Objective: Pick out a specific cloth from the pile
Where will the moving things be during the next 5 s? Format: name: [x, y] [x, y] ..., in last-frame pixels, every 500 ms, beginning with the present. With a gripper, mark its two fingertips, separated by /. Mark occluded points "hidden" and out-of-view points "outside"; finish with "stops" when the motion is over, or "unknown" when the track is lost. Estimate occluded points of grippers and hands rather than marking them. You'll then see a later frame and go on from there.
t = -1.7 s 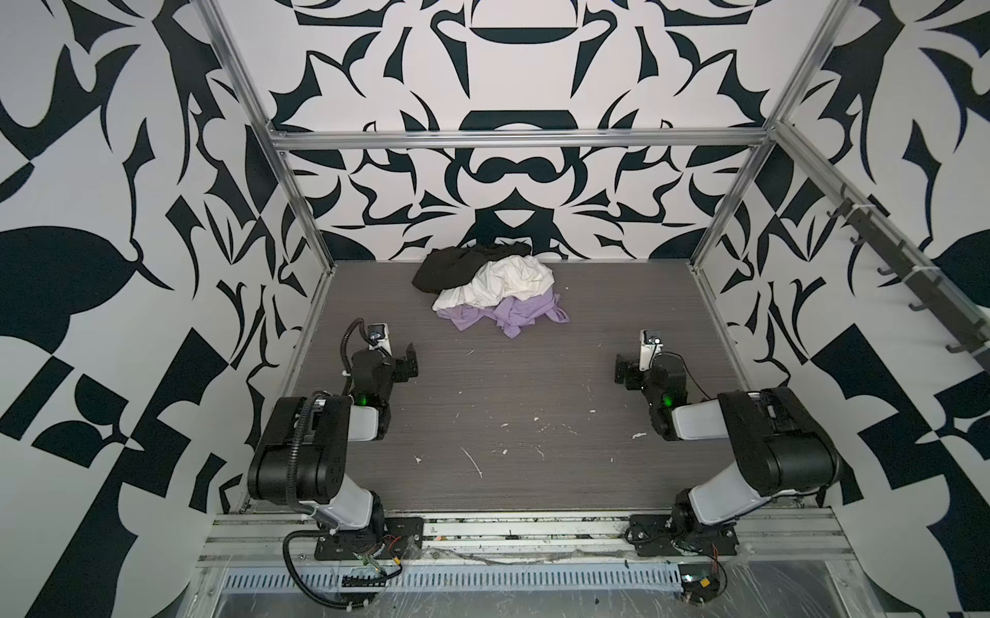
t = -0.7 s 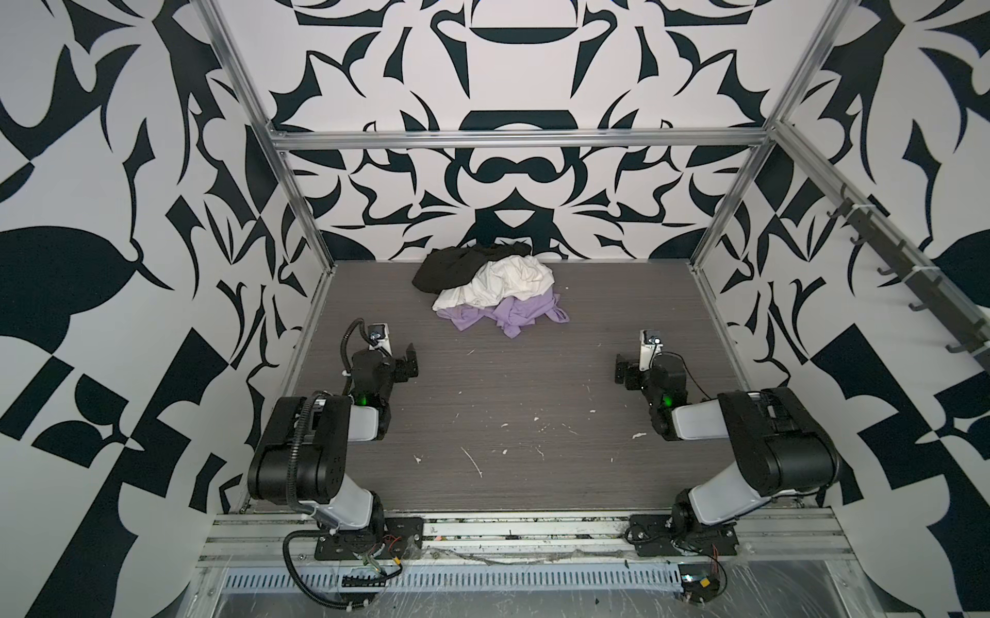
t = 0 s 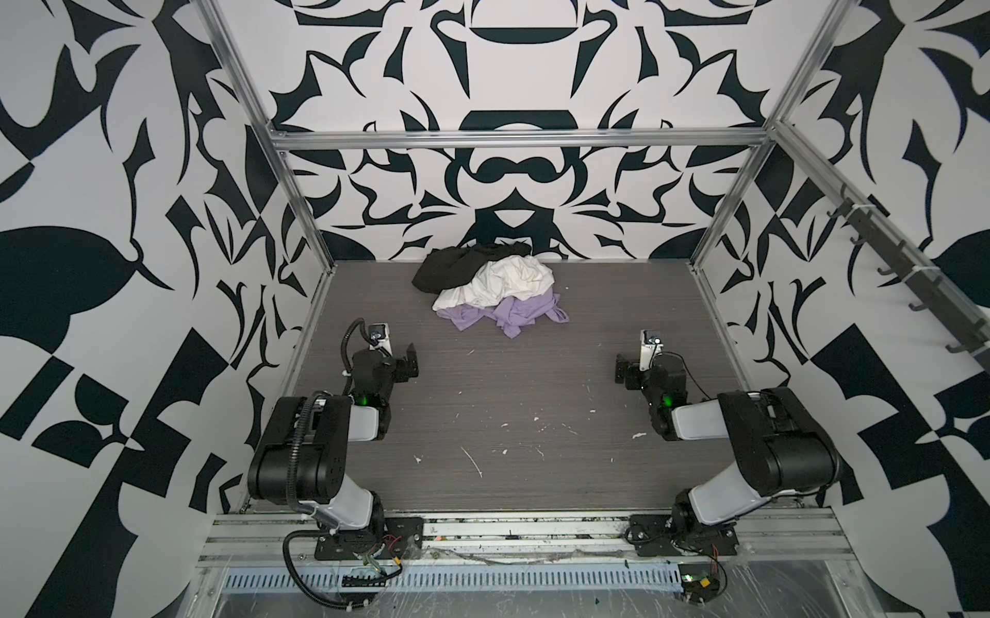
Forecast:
robot's left gripper: [373, 347]/[410, 345] [385, 343]/[423, 346] [399, 315]/[437, 316] [422, 314]/[455, 308] [440, 323]/[472, 317] [449, 322]/[480, 316] [452, 324]/[482, 316] stops
robot's right gripper: [619, 357]/[656, 356] [621, 352]/[660, 352] [599, 328]/[638, 326] [576, 318]/[607, 330] [557, 313]/[575, 331] [545, 308]/[553, 322] [539, 306]/[546, 317] [538, 308]/[544, 317] stops

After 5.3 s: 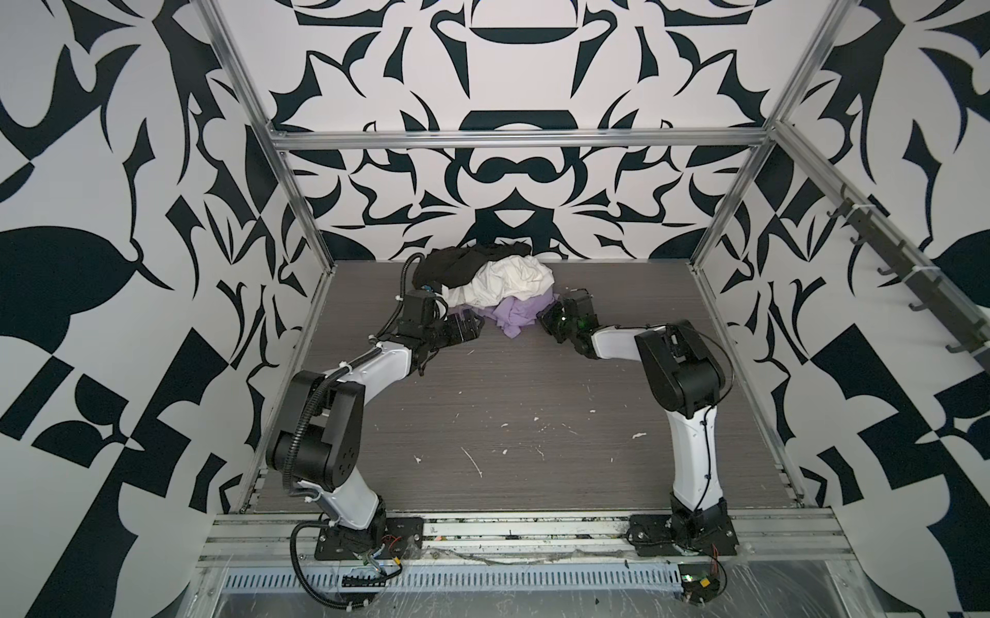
robot's left gripper: [455, 330]/[484, 321] [455, 330]/[484, 321] [455, 330]/[484, 320] [455, 330]/[484, 321] [455, 330]/[484, 321] [453, 323]/[483, 317] [465, 302]/[487, 310] [461, 291]/[472, 300] [468, 278]/[480, 293] [474, 275]/[484, 288] [486, 286]/[490, 293]
robot's right gripper: [537, 315]/[537, 315] [535, 310]/[535, 310] [532, 296]/[532, 296] [529, 287]/[529, 288] [523, 269]/[524, 269] [516, 264]/[516, 264] [517, 251]/[517, 251] stops

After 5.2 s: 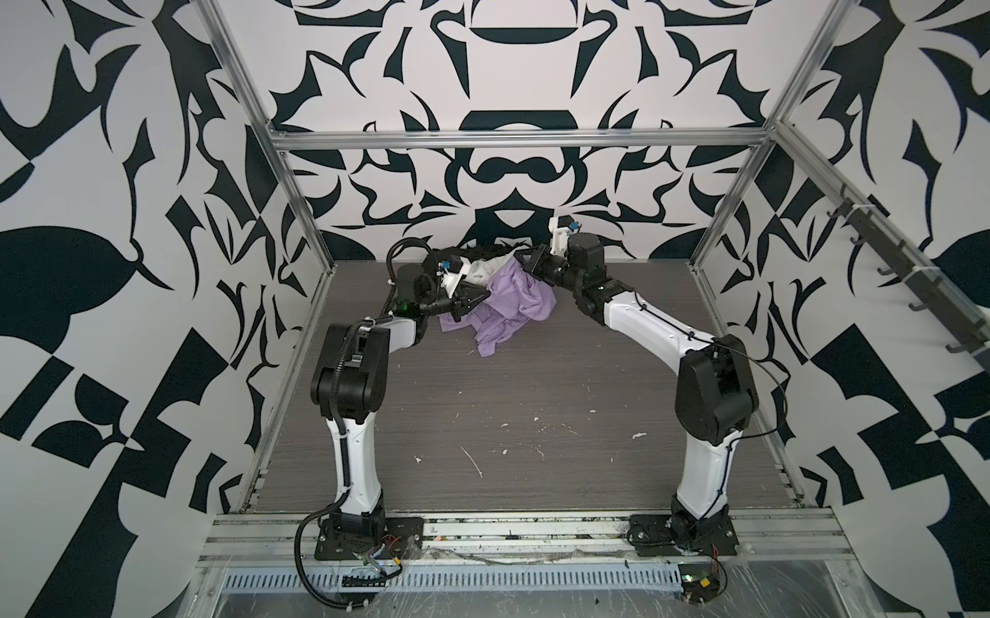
purple cloth: [503, 304] [503, 304] [501, 307] [498, 311] [494, 314] [491, 317] [495, 320] [504, 320] [527, 323] [535, 314] [530, 326]
white cloth: [487, 278] [487, 278] [486, 280] [485, 283] [484, 286] [484, 289] [484, 291] [485, 296] [488, 305] [494, 309] [495, 311]
robot's left gripper: [487, 288]/[489, 292] [487, 292]/[487, 292] [487, 282]/[487, 283] [493, 275]/[493, 276] [494, 271]/[495, 272] [497, 271]/[497, 272] [497, 272]/[497, 273] [499, 259]/[499, 260] [510, 257]/[510, 258] [515, 260]/[516, 261] [502, 275]/[503, 276]
robot's right gripper: [513, 253]/[514, 253] [514, 253]/[514, 253] [517, 248]/[517, 248] [518, 245]/[518, 245] [519, 244]/[519, 244] [519, 244]/[519, 245] [520, 243]/[520, 243] [528, 229]/[528, 229] [541, 218]/[541, 218] [554, 213]/[555, 213] [554, 224]/[554, 224]

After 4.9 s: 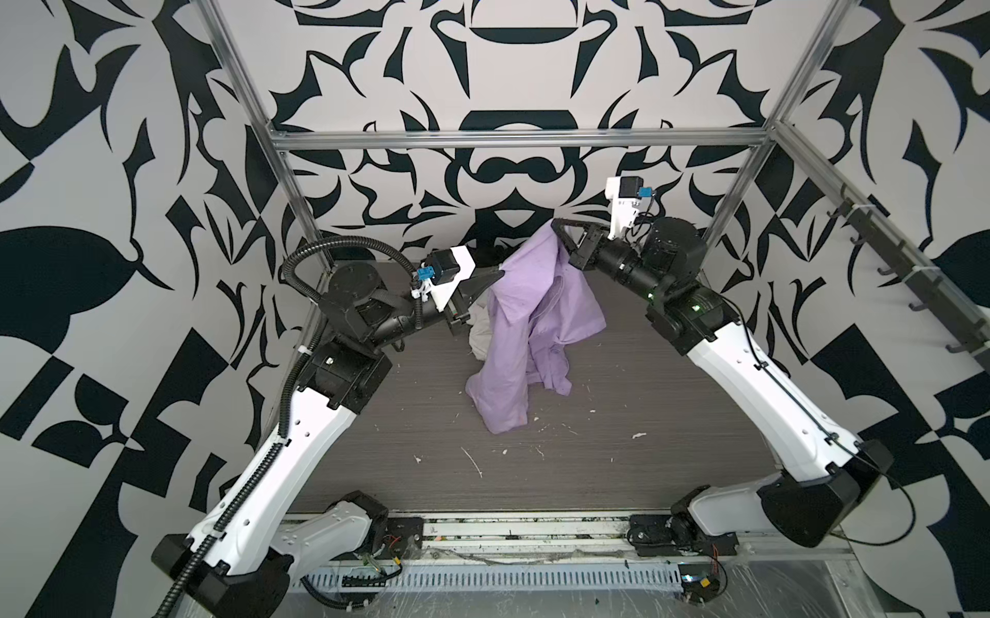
purple cloth: [531, 324] [525, 336] [520, 347] [517, 353] [517, 358] [519, 366] [520, 375] [520, 379] [518, 383] [519, 388] [522, 391]
robot's left gripper: [504, 272]/[505, 272] [498, 295]/[498, 296] [490, 314]/[490, 315] [485, 326]/[485, 326] [483, 331]/[484, 331] [480, 336]/[481, 336] [478, 341]/[478, 342] [474, 346]/[474, 347] [473, 357]/[474, 358] [472, 365]/[472, 366] [472, 366]/[473, 367]
robot's right gripper: [554, 222]/[555, 222] [550, 248]/[550, 248] [547, 262]/[548, 262] [552, 279]/[552, 279] [557, 294]/[557, 294] [565, 309]/[565, 309] [570, 333]/[571, 333] [563, 332]/[563, 332] [561, 337]/[561, 337] stops

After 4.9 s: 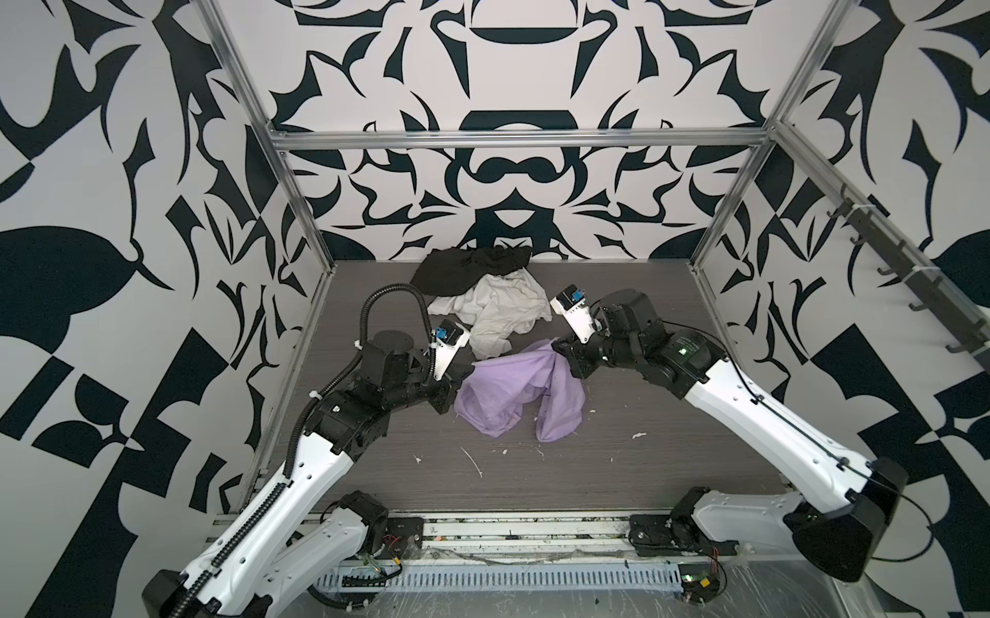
robot's left gripper: [471, 367]/[472, 368] [476, 369]/[477, 369] [476, 384]/[477, 384] [476, 403]/[477, 403] [485, 411]/[486, 412] [490, 418]/[491, 418] [477, 419]/[488, 423] [476, 404]/[491, 411] [470, 392]/[498, 396] [479, 394]/[502, 396] [482, 394]/[502, 398]
robot's right gripper: [555, 345]/[555, 345] [554, 341]/[554, 340] [555, 366]/[555, 366] [553, 388]/[553, 388] [557, 404]/[557, 404] [556, 415]/[557, 415] [553, 424]/[559, 422] [549, 400]/[567, 393] [552, 366]/[574, 360] [545, 338]/[565, 336] [547, 348]/[560, 348]

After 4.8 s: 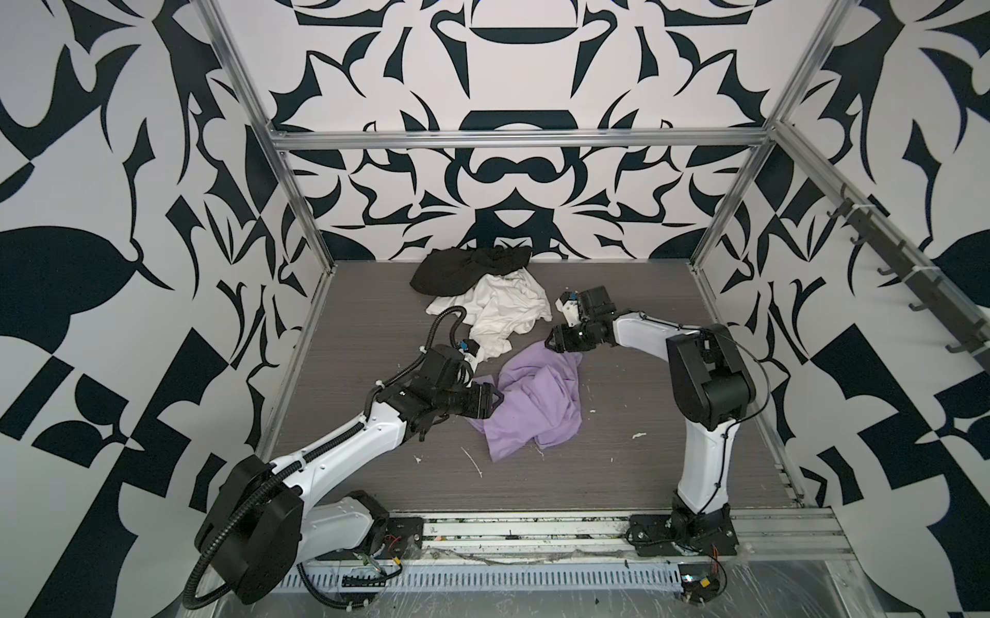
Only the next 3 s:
purple cloth: [529, 399] [528, 409] [525, 419] stops
robot's left gripper: [482, 394]/[503, 398] [479, 393]/[500, 398] [476, 390]/[497, 394] [465, 381]/[490, 388] [408, 348]/[439, 357] [380, 357]/[408, 358] [378, 349]/[415, 349]
robot's right gripper: [545, 344]/[560, 344] [553, 360]/[565, 359] [563, 379]/[575, 379] [570, 370]/[587, 370] [612, 361]/[649, 354] [628, 350]/[669, 347] [633, 357]/[674, 355]

